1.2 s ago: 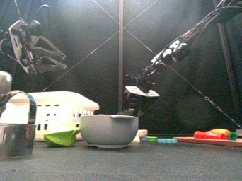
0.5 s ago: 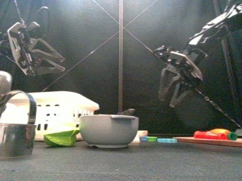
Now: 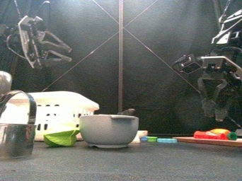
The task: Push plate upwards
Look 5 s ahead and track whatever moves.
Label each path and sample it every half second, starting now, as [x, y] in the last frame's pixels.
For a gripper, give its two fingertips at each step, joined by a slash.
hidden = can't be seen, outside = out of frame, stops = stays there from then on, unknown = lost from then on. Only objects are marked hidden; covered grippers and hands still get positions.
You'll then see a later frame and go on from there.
pink rectangular plate: [212, 141] [212, 141] [212, 141] [212, 141] [212, 141] [212, 141] [213, 142] [215, 143] [207, 145] [199, 146] [197, 147]
red plastic toy: [210, 135] [210, 135] [210, 135] [210, 135] [210, 135] [210, 135] [219, 136] [230, 137] [230, 138] [212, 138] [188, 137]
orange toy carrot: [222, 134] [222, 134] [222, 134] [222, 134] [222, 134] [222, 134] hidden hidden [237, 134] [232, 135] [227, 136]
robot's left gripper: [69, 61]/[68, 47] [76, 59]/[78, 47] [75, 61]/[77, 49] [73, 64]/[76, 51] [73, 65]/[75, 53] [72, 66]/[74, 54] [72, 67]/[74, 55] [72, 67]/[74, 55] [70, 66]/[72, 54] [67, 63]/[68, 50] [67, 62]/[68, 50]
robot's right gripper: [207, 111]/[216, 116] [213, 104]/[224, 110] [219, 104]/[229, 110] [225, 119]/[233, 123] [227, 131]/[234, 134] [232, 141]/[238, 141] [226, 135]/[232, 138] [217, 131]/[228, 138] [198, 141]/[212, 149] [186, 148]/[205, 154] [187, 149]/[205, 155]

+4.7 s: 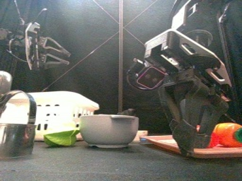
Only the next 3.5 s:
red plastic toy: [203, 137] [180, 137] [166, 137] [167, 137] stops
robot's right gripper: [186, 149]/[205, 155] [186, 145]/[204, 152] [179, 144]/[196, 153] [175, 141]/[198, 153] [168, 134]/[195, 148] [161, 119]/[185, 131] [194, 103]/[213, 112] [194, 99]/[212, 111]

